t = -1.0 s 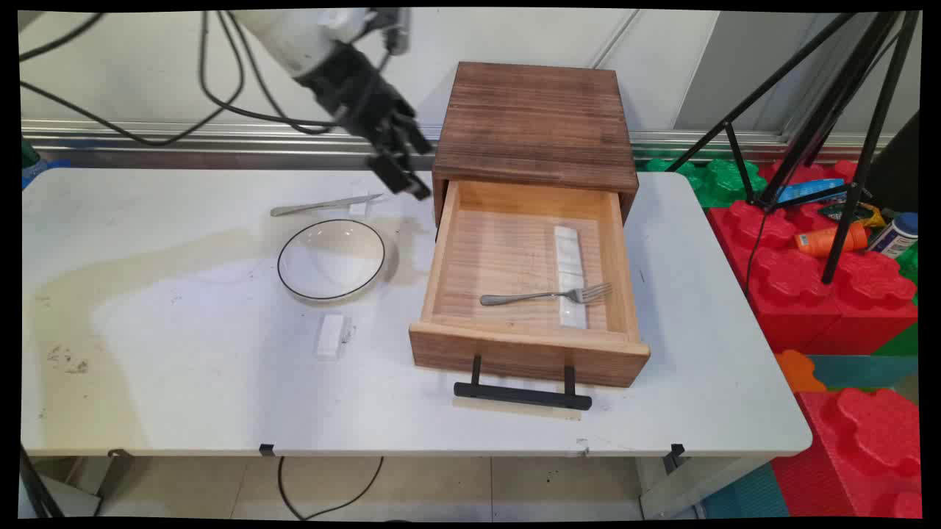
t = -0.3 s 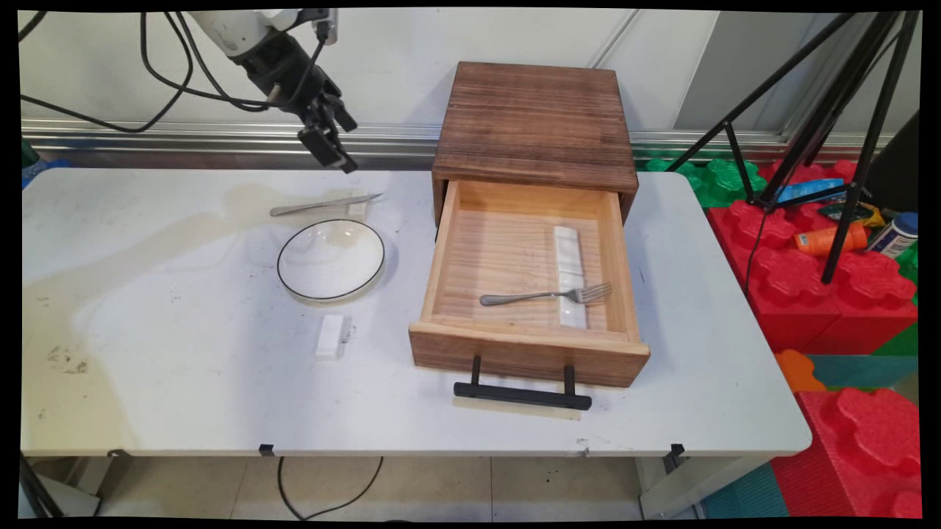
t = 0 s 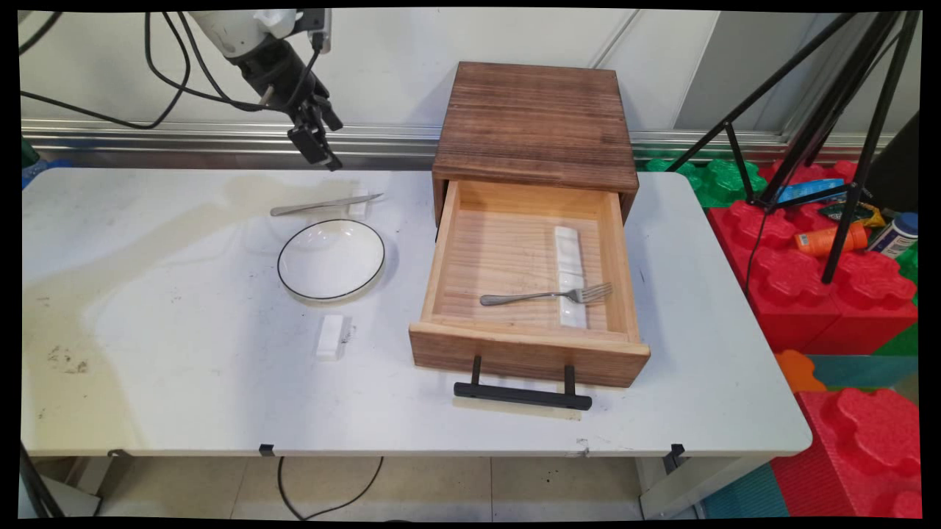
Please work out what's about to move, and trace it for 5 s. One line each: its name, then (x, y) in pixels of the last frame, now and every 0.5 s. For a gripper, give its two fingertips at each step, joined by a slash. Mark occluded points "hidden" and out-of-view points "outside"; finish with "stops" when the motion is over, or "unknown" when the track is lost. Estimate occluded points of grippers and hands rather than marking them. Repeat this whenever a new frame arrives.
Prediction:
silver table knife: (325, 204) (325, 204) (325, 204) (325, 204) (325, 204) (325, 204) (323, 194) (318, 160) (349, 120) (409, 120) (477, 145)
black robot gripper: (335, 166)/(338, 126) (320, 179)/(325, 141) (318, 193)/(322, 159) (320, 203)/(325, 171) (327, 210)/(331, 182) (332, 208)/(334, 198) (329, 198)/(330, 188) (325, 165)/(327, 154) (356, 126)/(358, 116) (413, 128)/(414, 116) (481, 154)/(482, 140)

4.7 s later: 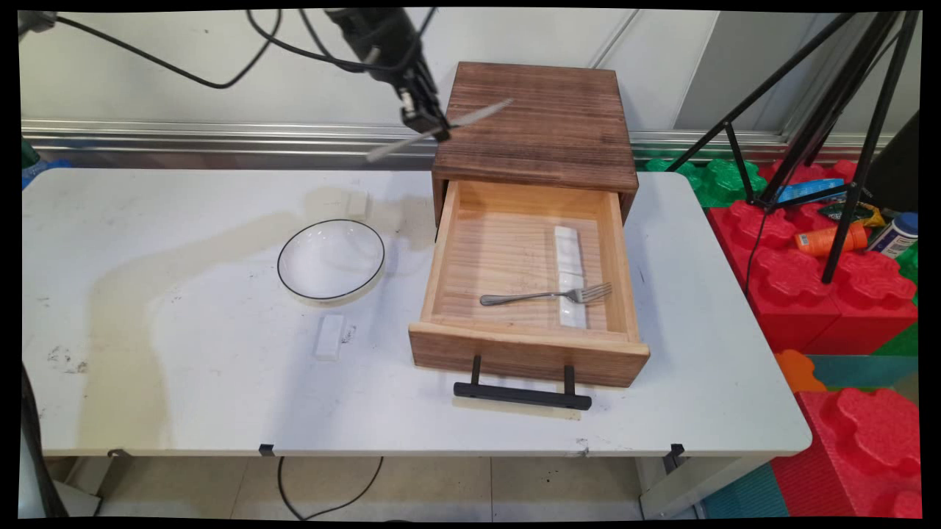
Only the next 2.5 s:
silver table knife: (438, 129) (511, 158) (534, 187) (539, 211) (537, 231) (535, 242)
black robot gripper: (443, 138)/(444, 125) (514, 167)/(516, 154) (536, 195)/(537, 182) (542, 218)/(543, 206) (541, 239)/(542, 227) (541, 250)/(541, 238)

